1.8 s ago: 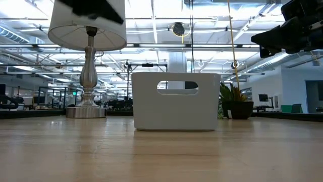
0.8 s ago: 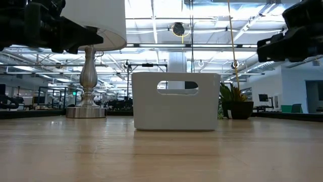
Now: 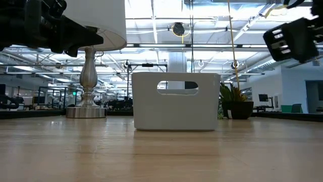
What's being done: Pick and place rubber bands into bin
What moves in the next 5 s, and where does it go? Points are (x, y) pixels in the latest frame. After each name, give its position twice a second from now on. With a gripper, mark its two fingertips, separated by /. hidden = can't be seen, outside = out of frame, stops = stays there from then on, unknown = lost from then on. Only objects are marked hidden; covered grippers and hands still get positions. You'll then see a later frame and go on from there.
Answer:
red rubber bands: hidden hidden hidden hidden hidden (318, 31) (267, 34) (208, 50) (191, 81) (177, 105) (177, 105)
robot's left gripper: (103, 39)/(103, 38) (103, 41)/(102, 40) (103, 45)/(102, 44) (103, 45)/(102, 44) (103, 46)/(102, 45) (102, 53)/(101, 52) (102, 53)/(101, 52) (103, 53)/(102, 53) (103, 53)/(102, 53) (103, 53)/(102, 53) (96, 38)/(96, 37)
robot's right gripper: outside/(300, 59) outside/(318, 112) outside outside outside outside outside (196, 21)/(196, 21) (185, 66)/(185, 66) (186, 64)/(182, 67) (214, 20)/(209, 22)

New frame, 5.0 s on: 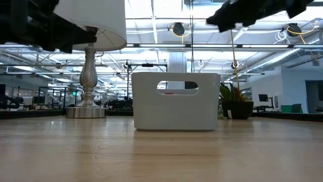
robot's left gripper: (96, 38)/(96, 37) (81, 19)/(81, 19) (94, 35)/(94, 35) (81, 29)/(81, 29) (86, 47)/(86, 47) (82, 37)/(82, 37) (86, 36)/(86, 36) (76, 19)/(76, 19) (80, 31)/(80, 31) (80, 44)/(80, 44) (78, 51)/(78, 51)
robot's right gripper: (214, 20)/(209, 22) (233, 17)/(233, 17) (233, 29)/(233, 29) (246, 16)/(246, 16) (249, 30)/(249, 30) (260, 23)/(260, 23) (257, 39)/(257, 39) (260, 25)/(260, 25) (261, 19)/(261, 19) (262, 38)/(262, 38) (266, 44)/(266, 44)

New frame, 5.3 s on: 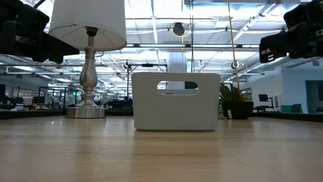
robot's left gripper: (78, 53)/(78, 53) (78, 46)/(78, 46) (75, 37)/(75, 37) (73, 39)/(73, 39) stops
robot's right gripper: (266, 52)/(266, 52) (266, 46)/(266, 46) (267, 32)/(267, 32) (262, 39)/(262, 39) (265, 42)/(265, 42) stops

